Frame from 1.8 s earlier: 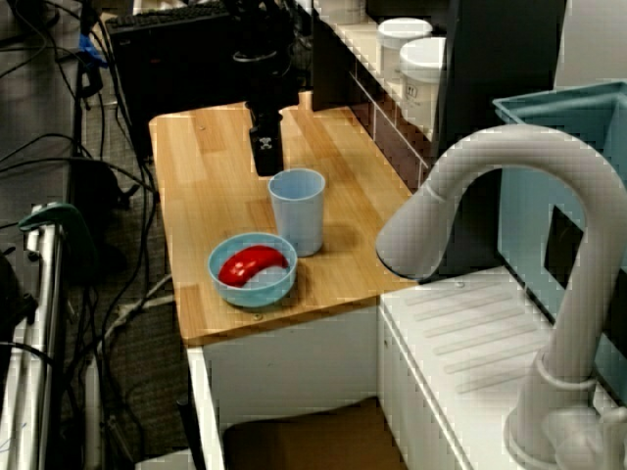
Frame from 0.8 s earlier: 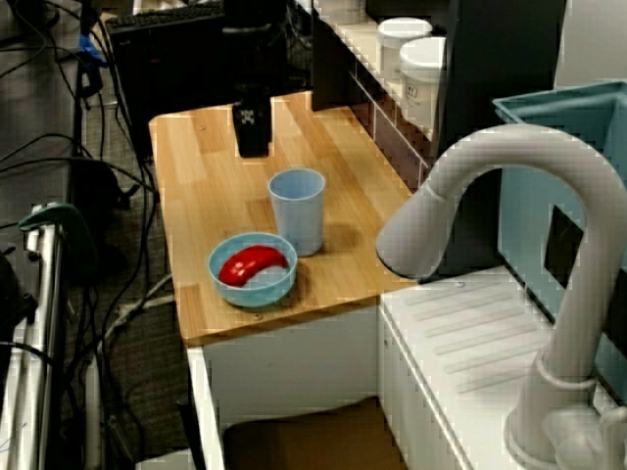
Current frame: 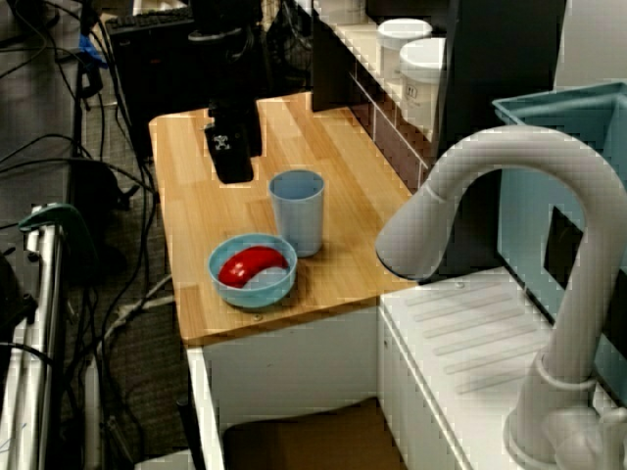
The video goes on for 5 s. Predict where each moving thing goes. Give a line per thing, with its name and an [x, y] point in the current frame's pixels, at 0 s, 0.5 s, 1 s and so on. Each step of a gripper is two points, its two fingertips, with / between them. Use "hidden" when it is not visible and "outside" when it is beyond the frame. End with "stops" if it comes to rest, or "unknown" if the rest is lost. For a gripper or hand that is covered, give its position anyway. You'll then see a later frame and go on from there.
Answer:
light blue bowl: [253, 270] [253, 270] [253, 270] [253, 270] [253, 270] [252, 270] [250, 269] [241, 251] [229, 223] [221, 200] [216, 178]
pale blue cup: [298, 211] [298, 211] [298, 211] [298, 211] [298, 211] [298, 211] [298, 211] [299, 208] [296, 190] [293, 169] [294, 150]
red and white toy sushi: [254, 269] [254, 269] [254, 269] [254, 269] [254, 269] [253, 269] [252, 267] [243, 249] [230, 222] [222, 199] [217, 176]
black robot gripper: [236, 180]/[250, 154] [221, 219]/[247, 189] [218, 253]/[256, 220] [226, 287]/[274, 255] [236, 311]/[288, 281] [253, 326]/[303, 296] [256, 317]/[307, 290] [241, 287]/[295, 270] [223, 254]/[276, 243] [216, 229]/[266, 218] [213, 205]/[260, 193]

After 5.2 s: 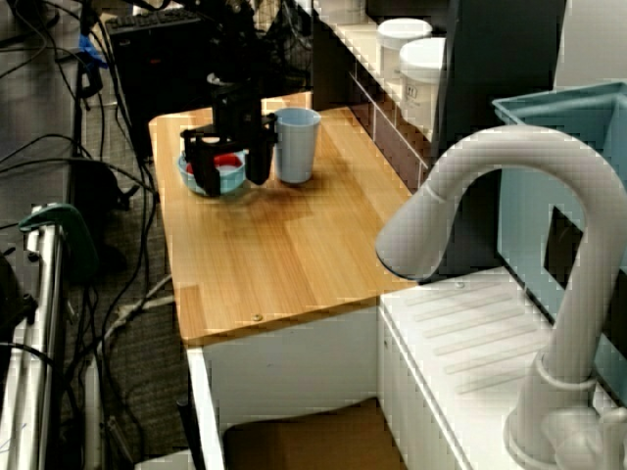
light blue bowl: [213, 168] [211, 154] [203, 147] stops
red and white toy sushi: [214, 166] [212, 152] [204, 144] stops
black robot gripper: [211, 193]/[257, 181] [210, 171]/[253, 161] [205, 143]/[244, 134] [205, 115]/[240, 108] [201, 111]/[229, 102] [197, 107]/[218, 95] [199, 108]/[213, 93] [203, 110]/[209, 93] [206, 115]/[205, 95] [209, 124]/[202, 104] [207, 132]/[197, 110]

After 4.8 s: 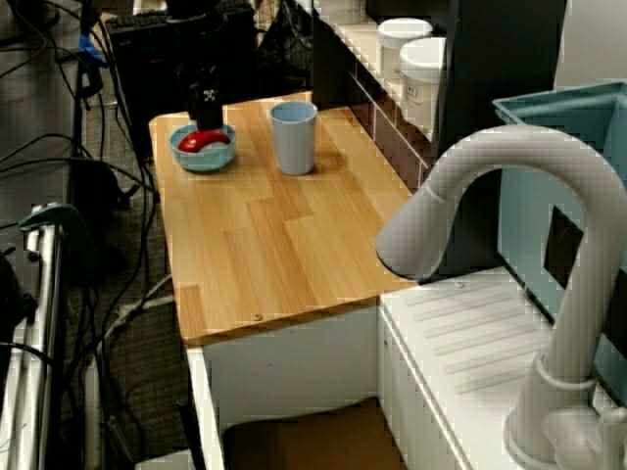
red and white toy sushi: [204, 144] [204, 144] [204, 144] [204, 144] [204, 144] [203, 142] [204, 141] [206, 137] [206, 128] [206, 120] [209, 109]
black robot gripper: [211, 129]/[200, 109] [201, 135]/[193, 113] [198, 138]/[190, 117] [204, 137]/[195, 116] [211, 136]/[201, 115] [213, 138]/[202, 118] [212, 144]/[201, 124] [210, 141]/[201, 122] [210, 131]/[202, 114] [209, 120]/[203, 106] [211, 108]/[207, 95]

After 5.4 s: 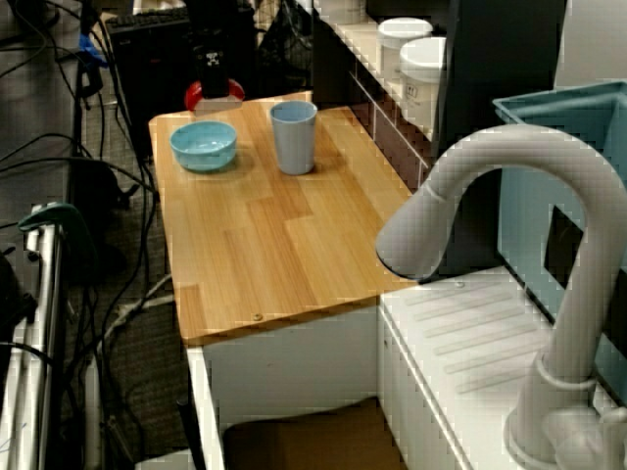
red and white toy sushi: [215, 97] [223, 114] [237, 131] [260, 155] [278, 189] [281, 202] [285, 214] [288, 224] stops
black robot gripper: [216, 96]/[213, 83] [222, 116]/[219, 102] [235, 134]/[232, 119] [258, 159]/[255, 143] [274, 192]/[271, 172] [272, 195]/[268, 170] [270, 198]/[266, 168] [265, 193]/[262, 160] [250, 157]/[247, 128] [235, 127]/[231, 103] [218, 136]/[215, 111]

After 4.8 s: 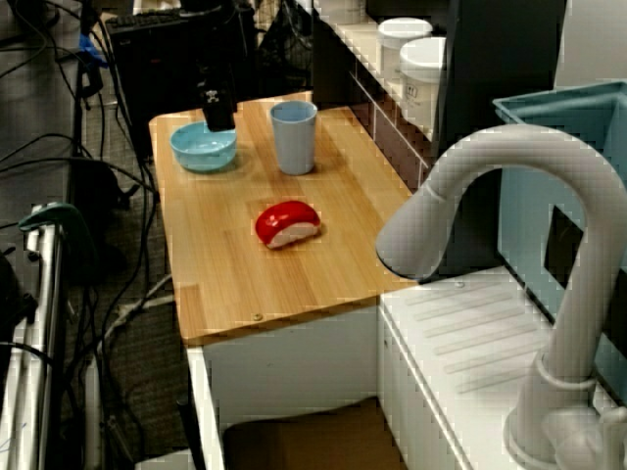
light blue bowl: [204, 147] [204, 147] [204, 148] [209, 150] [224, 164] [232, 171] [240, 185] [248, 192] stops
black robot gripper: [221, 129]/[218, 105] [212, 146]/[210, 119] [215, 167]/[211, 136] [221, 180]/[219, 147] [227, 211]/[229, 173] [234, 219]/[236, 179] [240, 226]/[245, 187] [245, 230]/[251, 191] [248, 234]/[253, 194] [240, 215]/[245, 179] [229, 181]/[231, 149]

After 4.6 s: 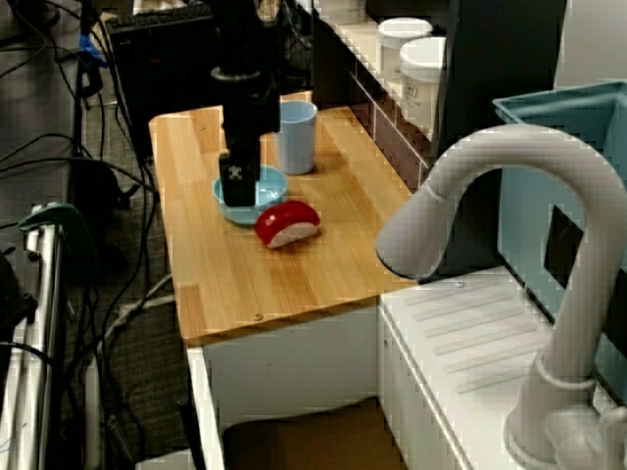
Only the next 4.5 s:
light blue bowl: [250, 195] [250, 195] [250, 195] [250, 195] [250, 195] [240, 197] [224, 188] [213, 154] [204, 106] [192, 83]
black robot gripper: [239, 205]/[244, 169] [227, 175]/[228, 144] [225, 162]/[223, 132] [237, 173]/[234, 143] [238, 184]/[236, 158] [232, 186]/[231, 169] [223, 175]/[222, 164] [213, 143]/[212, 132] [202, 98]/[201, 86] [191, 76]/[190, 65]

